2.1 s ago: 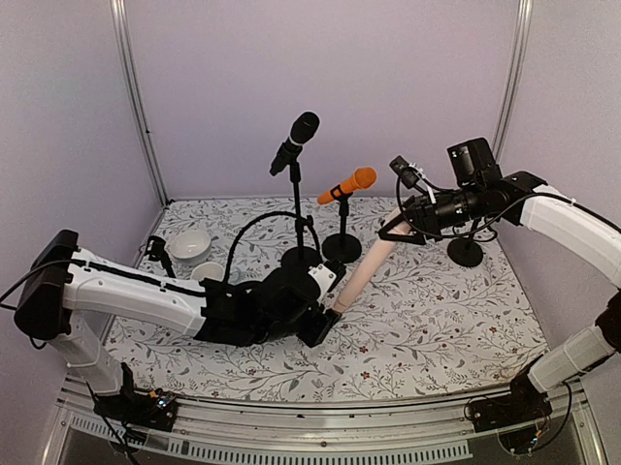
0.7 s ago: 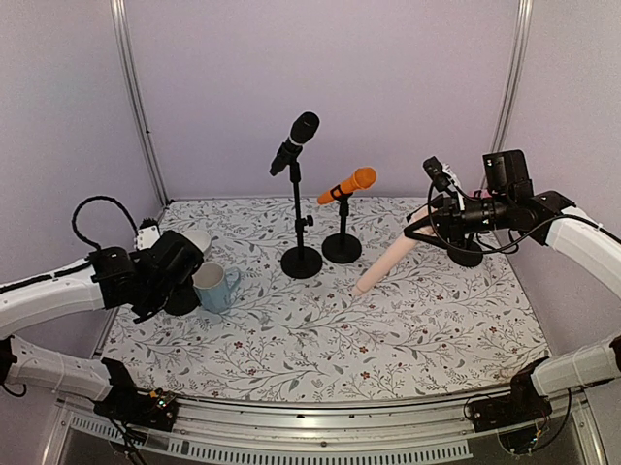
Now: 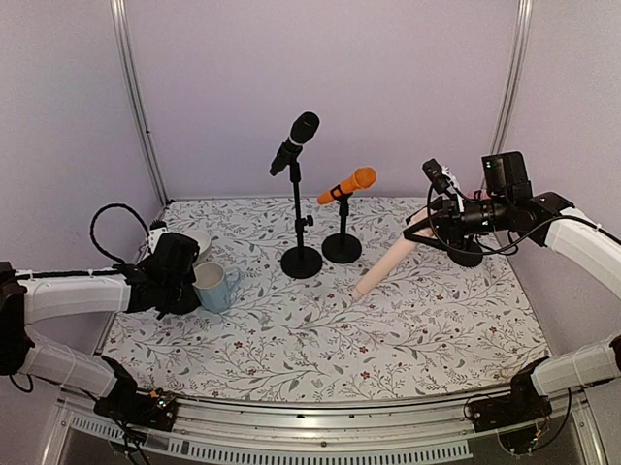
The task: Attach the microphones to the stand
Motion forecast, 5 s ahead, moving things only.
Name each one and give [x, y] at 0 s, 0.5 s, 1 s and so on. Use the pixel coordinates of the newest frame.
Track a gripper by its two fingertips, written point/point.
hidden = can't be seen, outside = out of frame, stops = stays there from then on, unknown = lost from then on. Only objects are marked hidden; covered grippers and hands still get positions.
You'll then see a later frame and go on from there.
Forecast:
pale pink microphone: [394, 254] [394, 255] [394, 254] [399, 228] [407, 212] [413, 208] [416, 210] [414, 210] [408, 212] [395, 218] [384, 223]
short black microphone stand: [172, 281] [171, 270] [193, 222] [280, 262] [331, 291] [344, 296] stops
robot's left gripper: [164, 262]/[177, 258] [162, 248]/[171, 246] [182, 199]/[192, 198] [281, 241]/[290, 246] [336, 274]/[344, 280] [352, 283]/[359, 289] [338, 267]/[357, 278] [340, 276]/[354, 280] [342, 277]/[351, 280] [348, 280]/[357, 284] [349, 279]/[358, 283]
robot's right gripper: [405, 233]/[408, 223] [406, 236]/[408, 225] [406, 234]/[408, 224] [410, 208]/[414, 197] [421, 191]/[424, 179] [426, 190]/[429, 178] [428, 194]/[433, 181] [428, 194]/[432, 182] [420, 193]/[422, 180] [406, 201]/[408, 187] [393, 208]/[395, 191]

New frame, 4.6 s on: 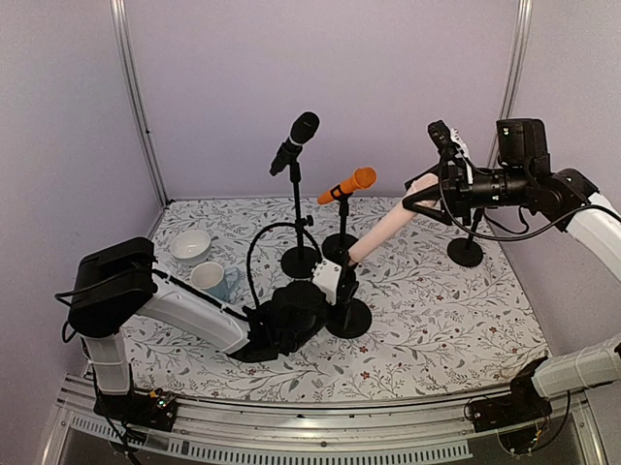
pale pink microphone: [393, 219] [383, 224] [374, 228] [369, 231] [363, 232] [357, 233] [353, 236] [348, 240] [349, 248] [355, 261] [351, 259]
short black microphone stand: [346, 294] [346, 294] [346, 294] [346, 294] [346, 294] [346, 294] [346, 294] [346, 294] [342, 294] [334, 293] [332, 292]
robot's left gripper: [348, 280]/[357, 284] [349, 279]/[357, 283] [349, 278]/[357, 283] [349, 278]/[357, 283] [348, 278]/[356, 283] [348, 279]/[357, 283] [348, 278]/[356, 283] [348, 278]/[356, 283] [347, 280]/[355, 285] [333, 276]/[341, 281] [330, 274]/[339, 278]
robot's right gripper: [404, 201]/[406, 187] [391, 209]/[394, 192] [378, 215]/[381, 196] [371, 225]/[374, 205] [361, 225]/[363, 207] [353, 228]/[356, 210] [348, 233]/[351, 215] [340, 243]/[342, 225] [347, 252]/[350, 233] [377, 287]/[380, 269] [372, 275]/[374, 261]

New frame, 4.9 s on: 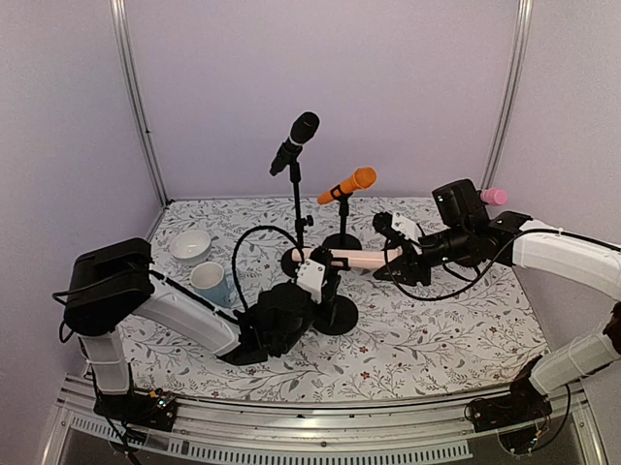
pale pink microphone: [350, 259] [354, 259] [358, 260] [363, 262] [363, 263] [364, 257] [365, 252] [366, 249] [367, 246] [361, 243] [357, 240]
short black microphone stand: [332, 292] [334, 293] [337, 294] [339, 295] [340, 295] [341, 290] [344, 287] [347, 283] [348, 281] [346, 278] [344, 276]
robot's left gripper: [331, 275]/[340, 279] [333, 275]/[342, 279] [340, 277]/[348, 281] [342, 279]/[350, 284] [341, 279]/[350, 284] [336, 270]/[353, 278] [344, 269]/[347, 270] [343, 263]/[359, 268] [348, 261]/[356, 263] [345, 258]/[352, 260] [343, 257]/[350, 259]
robot's right gripper: [374, 278]/[376, 263] [372, 272]/[375, 257] [376, 270]/[379, 255] [397, 274]/[401, 244] [392, 277]/[395, 254] [387, 263]/[390, 250] [388, 258]/[392, 244] [387, 256]/[391, 243] [388, 255]/[393, 241] [378, 249]/[384, 235] [374, 249]/[379, 232]

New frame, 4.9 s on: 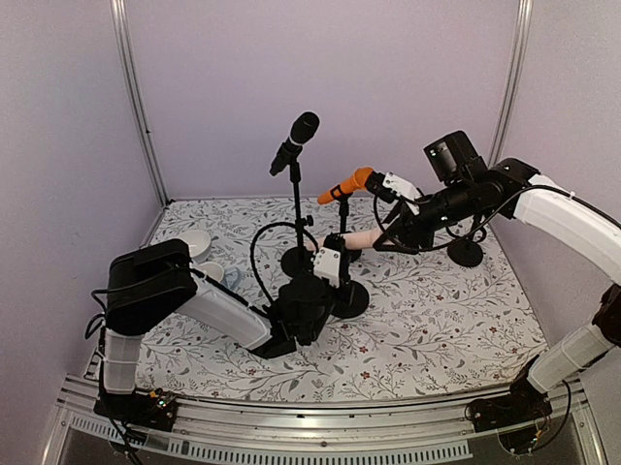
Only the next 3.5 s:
pale pink microphone: [357, 240] [356, 242] [349, 241] [344, 241] [355, 245] [390, 237] [408, 229] [408, 224]
short black microphone stand: [344, 276] [344, 277] [340, 276] [339, 275] [348, 276] [374, 267] [389, 261] [392, 259]
robot's left gripper: [343, 257]/[350, 259] [345, 258]/[352, 260] [340, 256]/[348, 259] [337, 256]/[345, 258] [352, 262]/[359, 266] [383, 255]/[388, 260] [401, 234]/[406, 238] [382, 249]/[395, 260]
robot's right gripper: [374, 248]/[379, 232] [375, 255]/[376, 235] [369, 257]/[370, 236] [357, 256]/[361, 237] [363, 265]/[372, 228] [448, 204]/[467, 176] [448, 221]/[466, 197] [448, 220]/[466, 196]

